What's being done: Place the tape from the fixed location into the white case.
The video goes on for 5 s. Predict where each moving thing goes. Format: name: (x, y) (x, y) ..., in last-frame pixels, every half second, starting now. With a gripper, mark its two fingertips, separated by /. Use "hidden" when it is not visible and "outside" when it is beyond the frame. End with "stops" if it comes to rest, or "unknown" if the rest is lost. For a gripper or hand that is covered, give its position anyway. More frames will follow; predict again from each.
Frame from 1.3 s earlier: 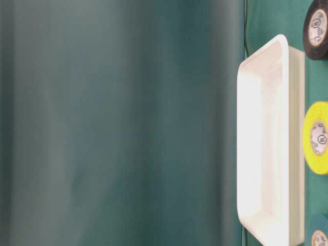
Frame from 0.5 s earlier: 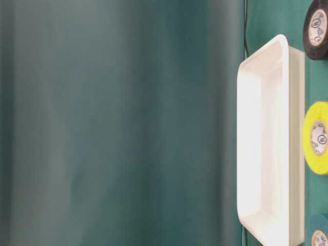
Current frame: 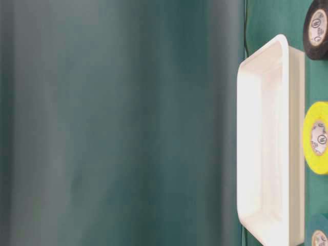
black robot gripper: outside outside outside outside (10, 245)/(42, 219) (3, 160)/(33, 144) (11, 110)/(42, 101) (53, 113)/(77, 101) (80, 120)/(98, 105) (82, 122)/(100, 105) (102, 119)/(116, 103)

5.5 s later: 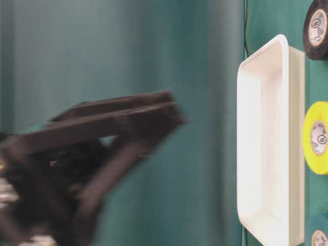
red tape roll: hidden hidden hidden hidden hidden hidden hidden hidden hidden (224, 135) (153, 129)
black robot gripper: (181, 116)/(173, 99) (284, 136)/(273, 112) (327, 151)/(323, 122) (327, 161)/(327, 129) (327, 164)/(327, 132) (327, 159)/(327, 134) (327, 151)/(327, 138) (307, 147)/(303, 137) (280, 145)/(270, 135) (253, 143)/(237, 134) (165, 137)/(153, 128)

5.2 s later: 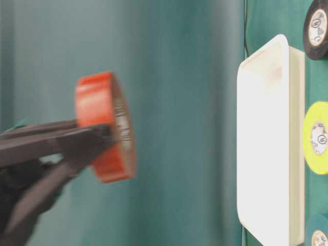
red tape roll: (106, 127) (82, 133) (82, 133) (83, 133) (88, 128) (105, 125) (114, 131) (123, 137) (159, 147) (216, 159) (254, 164)
black robot gripper: (112, 134)/(102, 127) (86, 141)/(80, 132) (86, 141)/(80, 132) (86, 141)/(80, 132) (91, 132)/(86, 126) (109, 120)/(105, 119) (119, 126)/(115, 125) (128, 132)/(124, 131) (167, 141)/(163, 140) (228, 153)/(223, 152) (268, 159)/(263, 158)

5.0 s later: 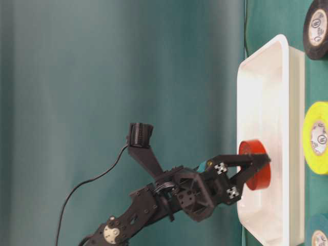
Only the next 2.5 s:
red tape roll: (255, 165) (261, 164) (277, 167) stops
black robot gripper: (269, 159)/(264, 158) (276, 158)/(270, 157) (280, 155)/(266, 155) (259, 162)/(247, 161) (207, 163)/(199, 162) (175, 163)/(169, 162)

